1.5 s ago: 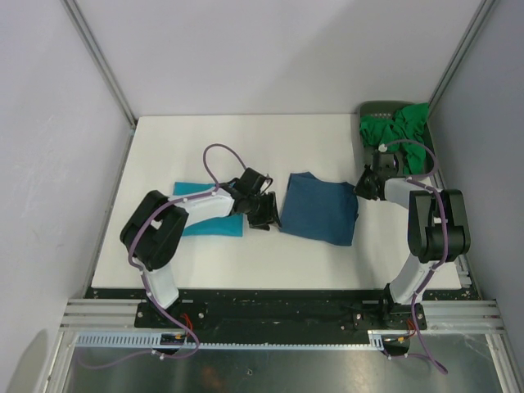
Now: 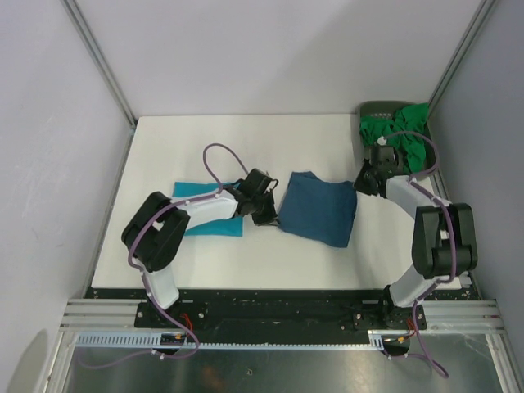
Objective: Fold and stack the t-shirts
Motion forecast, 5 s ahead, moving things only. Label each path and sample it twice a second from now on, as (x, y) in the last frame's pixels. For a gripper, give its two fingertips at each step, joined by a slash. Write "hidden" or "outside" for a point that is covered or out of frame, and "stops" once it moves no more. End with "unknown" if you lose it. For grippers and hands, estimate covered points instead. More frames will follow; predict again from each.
dark blue t-shirt: (318, 209) (314, 204) (285, 189) (232, 189) (214, 194) (207, 196) (206, 199) (207, 204) (207, 204) (207, 204) (194, 205)
teal folded t-shirt: (207, 210) (207, 210) (207, 210) (207, 210) (207, 210) (207, 210) (207, 210) (207, 210) (207, 210) (207, 210) (193, 211)
robot's left gripper: (279, 223)/(279, 223) (279, 208)/(279, 208) (248, 193)/(248, 193) (192, 198)/(192, 198) (174, 207)/(174, 207) (171, 209)/(171, 209) (170, 211)/(170, 211) (160, 217)/(177, 205) (237, 193)/(254, 191) (248, 203)/(264, 201) (222, 214)/(239, 210)
robot's right gripper: (355, 188)/(355, 188) (339, 177)/(339, 177) (306, 159)/(306, 159) (250, 159)/(250, 159) (234, 161)/(234, 161) (230, 163)/(230, 163) (231, 166)/(232, 166) (243, 164)/(260, 165) (296, 167)/(312, 172) (318, 172)/(334, 178) (320, 180)/(336, 187)

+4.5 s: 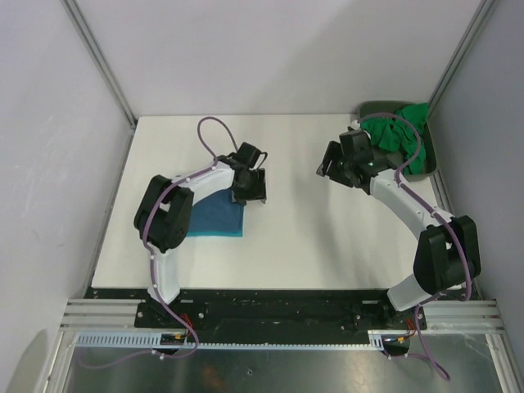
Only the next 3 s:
dark blue t-shirt: (207, 204) (192, 205) (173, 205) (160, 204) (154, 203) (145, 204) (144, 204)
teal folded t-shirt: (207, 210) (191, 211) (171, 211) (158, 209) (153, 209) (145, 210) (143, 210)
robot's left gripper: (247, 204)/(263, 202) (218, 215)/(235, 211) (196, 220)/(213, 214) (197, 206)/(211, 198) (192, 203)/(204, 194) (182, 206)/(195, 196) (202, 208)/(218, 201)
robot's right gripper: (319, 172)/(335, 178) (320, 180)/(336, 187) (314, 179)/(330, 185) (313, 180)/(328, 186) (309, 183)/(324, 189) (306, 186)/(321, 191) (311, 185)/(327, 190)

